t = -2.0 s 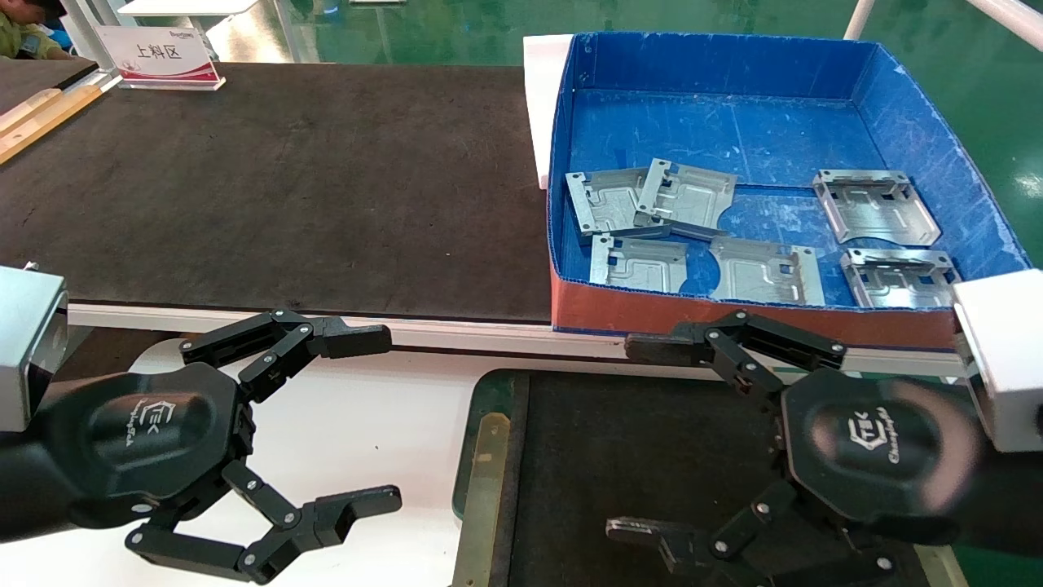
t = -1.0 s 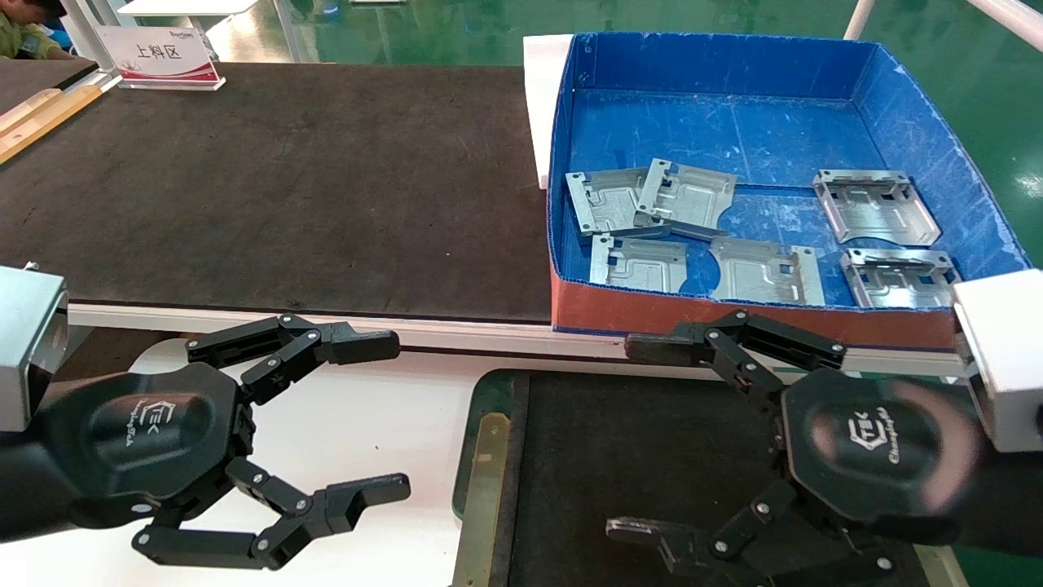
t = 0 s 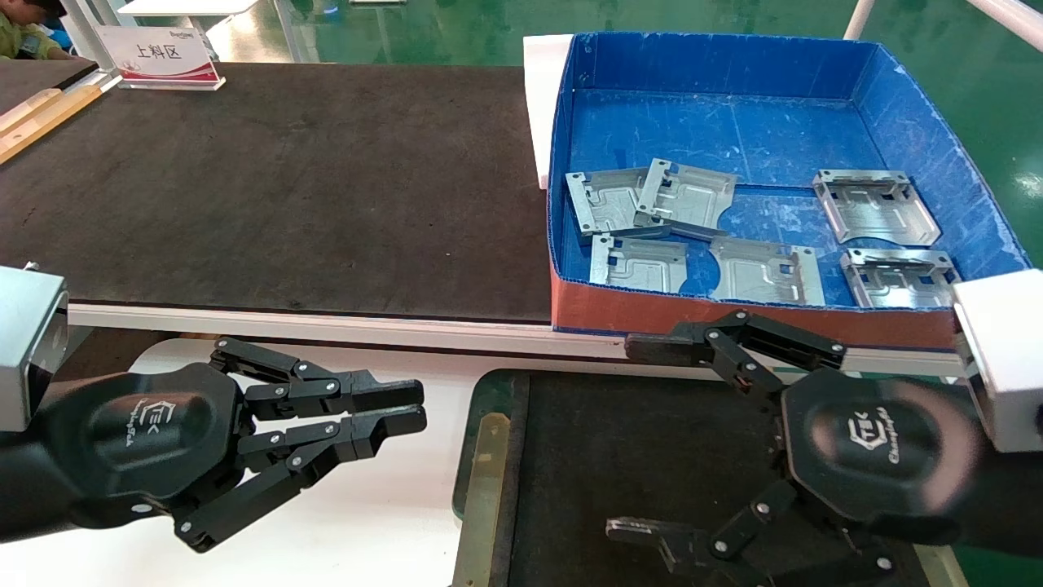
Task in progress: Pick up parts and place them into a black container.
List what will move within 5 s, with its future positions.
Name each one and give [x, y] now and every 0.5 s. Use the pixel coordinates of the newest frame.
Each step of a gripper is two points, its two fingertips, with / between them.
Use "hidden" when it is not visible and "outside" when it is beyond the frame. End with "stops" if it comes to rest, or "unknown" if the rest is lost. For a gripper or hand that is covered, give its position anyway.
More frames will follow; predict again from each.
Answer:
robot's left gripper: [373, 432]/[371, 403] [374, 420]/[373, 413] [374, 425]/[373, 409] [370, 447]/[367, 390] [358, 475]/[354, 370] [350, 487]/[346, 362] stops
robot's right gripper: [614, 540]/[624, 395] [613, 529]/[625, 388] [647, 330]/[678, 245] [713, 182]/[756, 138] [767, 150]/[819, 123] [794, 166]/[846, 158] [802, 197]/[854, 198] [802, 222]/[854, 223] [802, 229]/[848, 228] [807, 231]/[835, 230] [818, 230]/[827, 229]

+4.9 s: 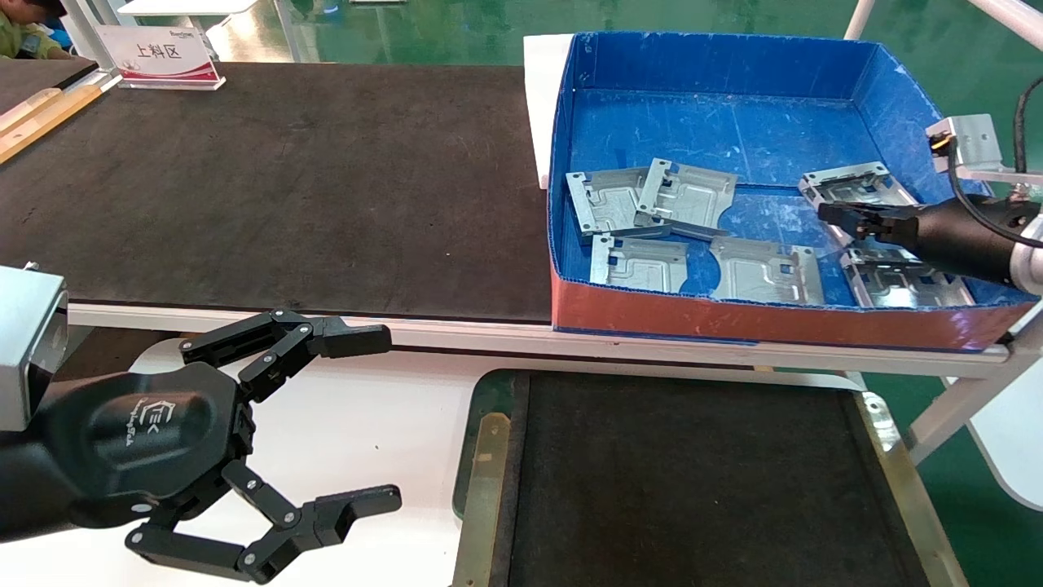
silver metal plate: [865, 204] [864, 202] [834, 173] [795, 147] [740, 219] [675, 356] [610, 493] [600, 529] [599, 526] [588, 502] [577, 479]
robot's right gripper: [817, 230]/[828, 229] [817, 226]/[821, 226] [806, 192]/[808, 191] [779, 162]/[781, 160] [722, 155]/[724, 152] [637, 322]/[638, 317] [596, 564]/[596, 558] outside [580, 584]/[580, 581] [565, 550]/[565, 546] [566, 548]/[567, 544]

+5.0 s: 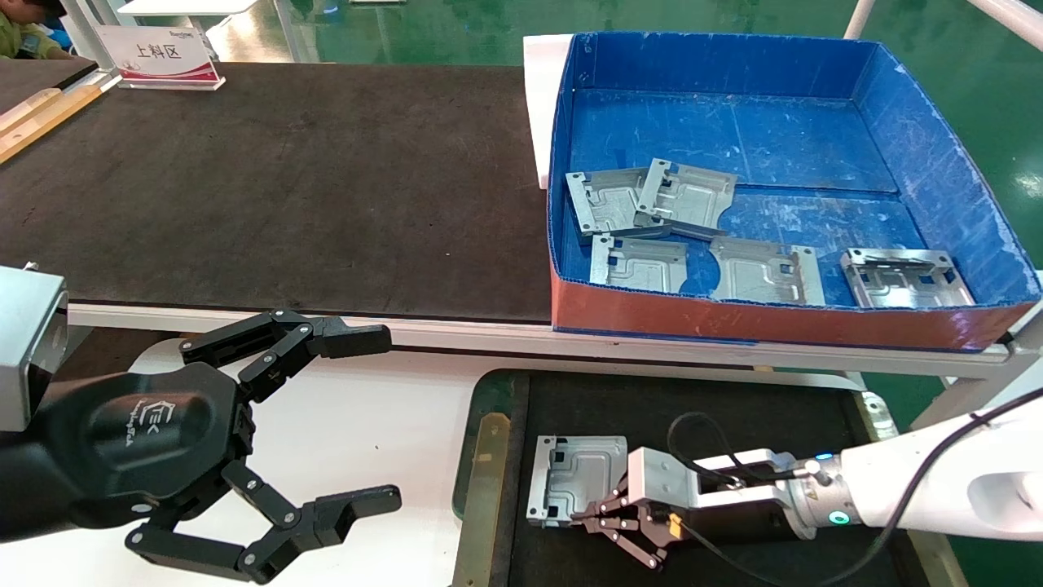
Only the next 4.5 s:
robot's right gripper: [566, 548]/[567, 544] [569, 536]/[569, 532] [565, 526]/[565, 523] [562, 515]/[563, 509] [548, 469]/[549, 442] [551, 300]/[562, 225] [563, 296]/[581, 196] [574, 342]/[592, 235] [589, 398]/[606, 283] [605, 471]/[618, 342]

